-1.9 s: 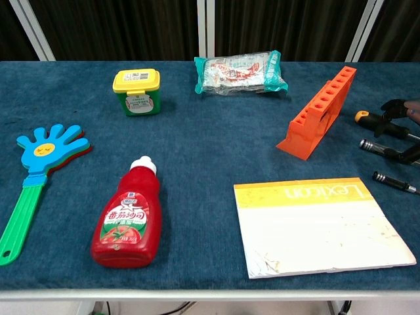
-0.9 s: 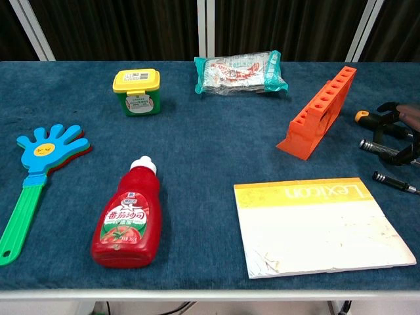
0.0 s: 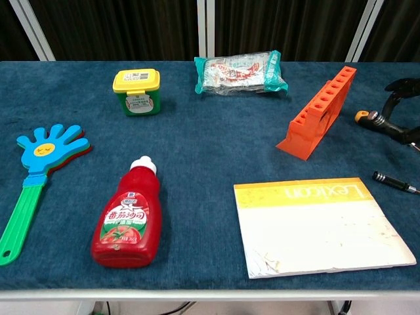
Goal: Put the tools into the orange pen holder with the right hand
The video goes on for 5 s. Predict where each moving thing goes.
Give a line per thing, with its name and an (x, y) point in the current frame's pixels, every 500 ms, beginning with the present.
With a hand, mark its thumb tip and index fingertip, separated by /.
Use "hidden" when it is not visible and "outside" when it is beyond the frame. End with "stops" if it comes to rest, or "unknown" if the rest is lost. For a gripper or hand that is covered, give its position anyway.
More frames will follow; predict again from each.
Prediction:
black and silver long-shaft screwdriver: (396, 132) (404, 73) (384, 27) (358, 40) (354, 41) (348, 51) (337, 70) (329, 84) (327, 86) (328, 87) (328, 90)
black five-fingered robot hand: (392, 135)/(384, 119) outside outside (379, 2)/(379, 0) (371, 3)/(369, 0) (362, 21)/(358, 1) (343, 54)/(339, 29) (338, 65)/(334, 38) (334, 66)/(330, 39) (336, 66)/(331, 40) (335, 70)/(331, 44)

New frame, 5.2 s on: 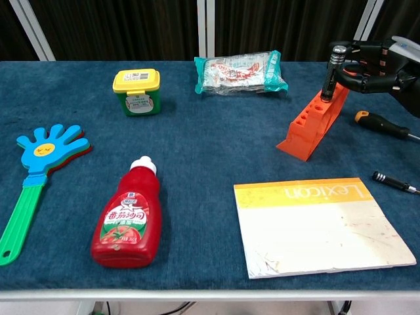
black screwdriver with orange cap: (390, 128) (390, 128) (390, 128) (390, 128) (390, 128) (390, 128) (389, 131) (397, 112) (411, 64) (401, 24) (380, 19)
black five-fingered robot hand: (335, 73)/(330, 46) (343, 73)/(337, 36) outside outside (392, 126)/(389, 103) (374, 131)/(372, 115) (377, 133)/(372, 118) (377, 129)/(374, 114) outside outside outside

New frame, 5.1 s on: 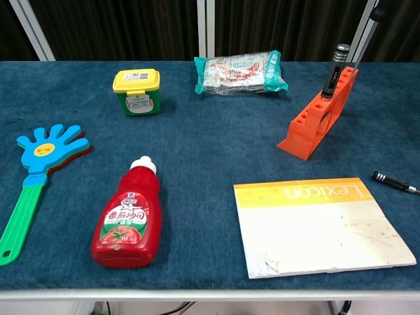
black screwdriver with orange cap: (375, 18) (375, 17) (367, 23) (363, 43) (353, 65) (348, 65) stops
black five-fingered robot hand: outside outside outside (384, 7)/(385, 1) (380, 14)/(390, 1) outside outside (411, 181)/(390, 151) (384, 186)/(371, 163) (383, 189)/(374, 172) (384, 188)/(379, 174)

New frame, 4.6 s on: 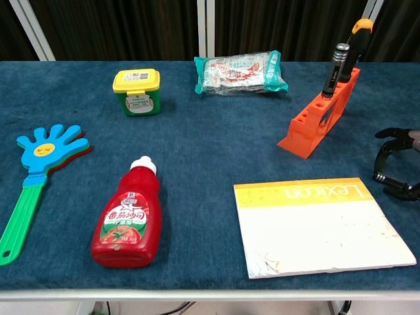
short black nut driver: (399, 184) (399, 185) (406, 169) (413, 153) hidden (407, 30) (377, 33) (369, 40) (363, 50) (358, 58) (358, 58)
black five-fingered robot hand: (385, 190)/(376, 173) (384, 187)/(380, 174) (393, 168)/(392, 156) (402, 150)/(402, 138) outside outside (388, 20)/(385, 3) (377, 26)/(374, 10) (373, 33)/(380, 11) (369, 39)/(385, 11) outside

